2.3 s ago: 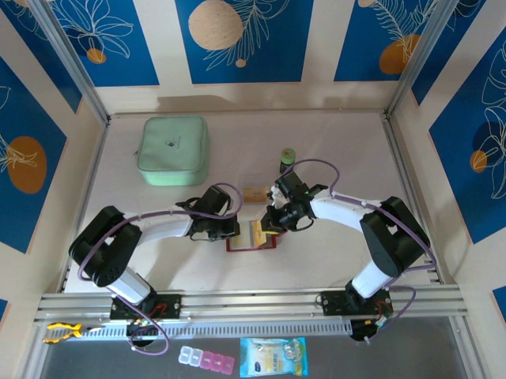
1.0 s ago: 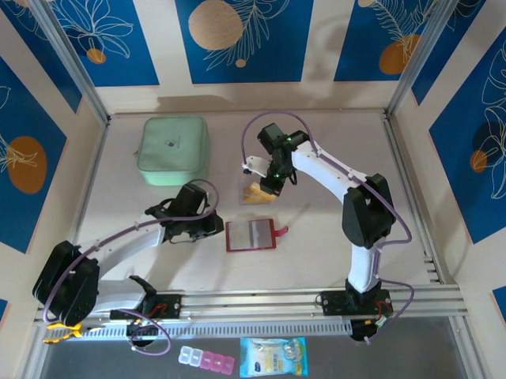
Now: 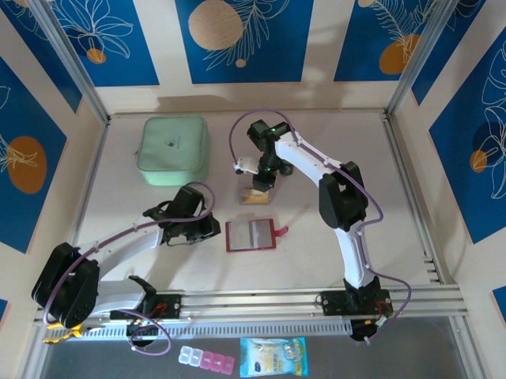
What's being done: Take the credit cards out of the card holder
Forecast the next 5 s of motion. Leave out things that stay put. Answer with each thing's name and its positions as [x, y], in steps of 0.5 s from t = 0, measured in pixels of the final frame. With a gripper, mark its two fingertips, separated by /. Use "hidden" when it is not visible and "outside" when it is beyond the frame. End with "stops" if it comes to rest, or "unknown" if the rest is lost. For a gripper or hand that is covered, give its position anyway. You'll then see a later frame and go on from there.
robot's left gripper: [215, 227]/[217, 226] [216, 228]/[218, 227] [224, 230]/[226, 229] [228, 234]/[228, 234] [228, 235]/[228, 235] [228, 235]/[228, 235] [228, 235]/[228, 235] [227, 235]/[227, 235] [227, 235]/[227, 235] [223, 233]/[226, 232] [233, 231]/[239, 229]
robot's right gripper: [266, 185]/[267, 181] [265, 182]/[267, 178] [262, 190]/[265, 188] [255, 209]/[259, 209] [255, 214]/[262, 214] [248, 220]/[255, 222] [246, 227]/[252, 228] [246, 229]/[252, 230] [251, 229]/[257, 230] stops

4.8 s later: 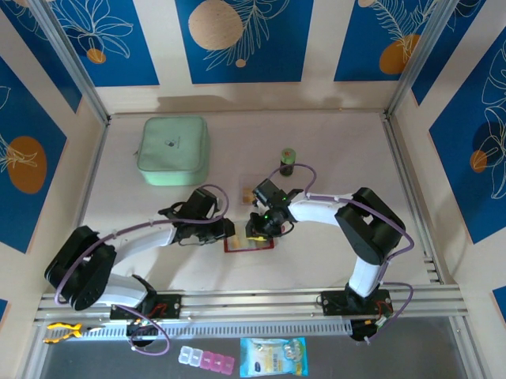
robot's left gripper: [228, 231]/[234, 229] [239, 232]/[244, 230] [250, 224]/[252, 223] [261, 226]/[264, 225] [266, 222]/[271, 221] [251, 221]/[256, 220] [230, 230]/[234, 229] [227, 235]/[231, 234] [230, 229]/[233, 228] [229, 232]/[231, 232] [229, 233]/[231, 232]
robot's right gripper: [253, 230]/[258, 231] [254, 230]/[259, 232] [262, 221]/[267, 222] [275, 220]/[280, 222] [281, 217]/[286, 219] [283, 224]/[288, 226] [268, 222]/[274, 224] [257, 222]/[263, 223] [254, 225]/[260, 227] [251, 226]/[257, 227] [250, 227]/[254, 228]

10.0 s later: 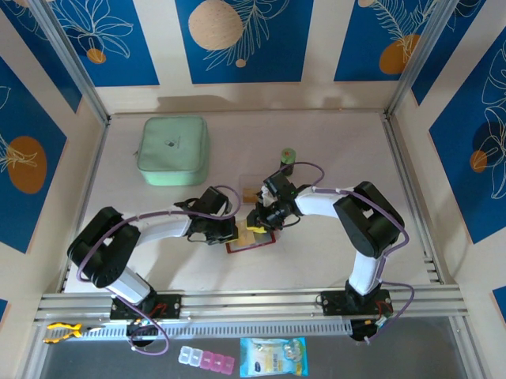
red card holder: [250, 234] [249, 233] [250, 234] [247, 234] [242, 234] stops
gold credit card: [246, 233] [245, 232] [247, 233] [258, 229] [262, 215] [262, 204] [260, 198] [258, 191] stops
robot's left gripper: [237, 234]/[237, 234] [236, 234]/[237, 234] [236, 235]/[236, 235] [233, 234]/[233, 234] [225, 232]/[227, 232] [220, 226]/[223, 226] [212, 226]/[216, 226] [208, 225]/[212, 225] [207, 225]/[211, 225] [213, 227]/[215, 226] [214, 235]/[215, 234]
robot's right gripper: [251, 222]/[256, 224] [253, 221]/[254, 222] [256, 222]/[257, 222] [266, 218]/[267, 218] [269, 203]/[270, 203] [271, 189]/[271, 188] [263, 178]/[263, 177] [263, 180]/[263, 179] [263, 182]/[264, 177] [252, 197]/[255, 195] [246, 219]/[247, 219]

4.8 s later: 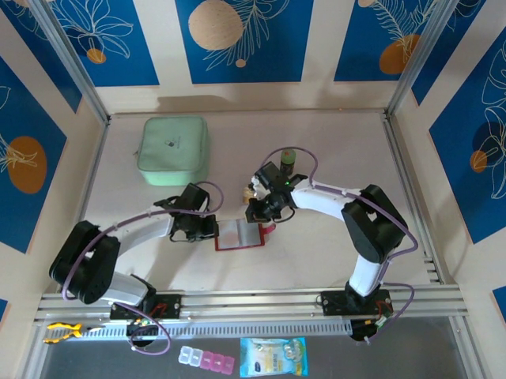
red card holder: [240, 234] [242, 239] [244, 244] stops
white card with red circle: [229, 235] [231, 239] [233, 244] stops
robot's left gripper: [213, 230]/[215, 230] [216, 236]/[217, 236] [214, 242]/[216, 242] [220, 241]/[220, 241] [220, 244]/[220, 244] [220, 244]/[220, 244] [219, 242]/[219, 242] [223, 235]/[226, 234] [230, 239]/[235, 238] [237, 231]/[241, 230] [252, 233]/[255, 232]
robot's right gripper: [252, 215]/[254, 215] [248, 230]/[251, 230] [249, 240]/[252, 240] [248, 238]/[254, 238] [238, 236]/[245, 237] [237, 238]/[243, 239] [244, 238]/[250, 239] [245, 239]/[250, 240] [246, 238]/[251, 240] [248, 231]/[254, 233] [262, 226]/[268, 228]

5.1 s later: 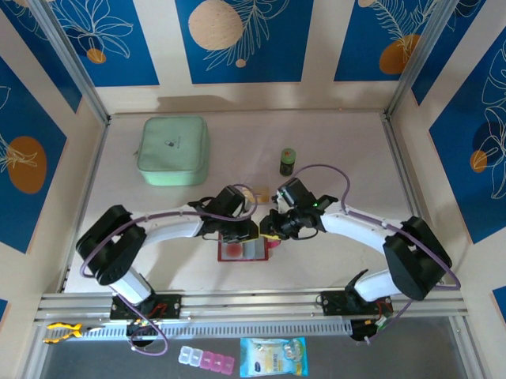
robot's left gripper: [255, 234]/[258, 233] [259, 234]/[265, 232] [239, 226]/[245, 225] [224, 237]/[230, 236] [224, 240]/[230, 238] [223, 239]/[226, 238] stops
robot's right gripper: [265, 225]/[271, 227] [270, 223]/[276, 225] [263, 227]/[269, 229] [250, 231]/[256, 232] [247, 233]/[253, 234] [244, 235]/[250, 237] [242, 235]/[248, 236] [242, 236]/[247, 237] [239, 237]/[243, 238] [243, 238]/[248, 239] [245, 238]/[250, 239]

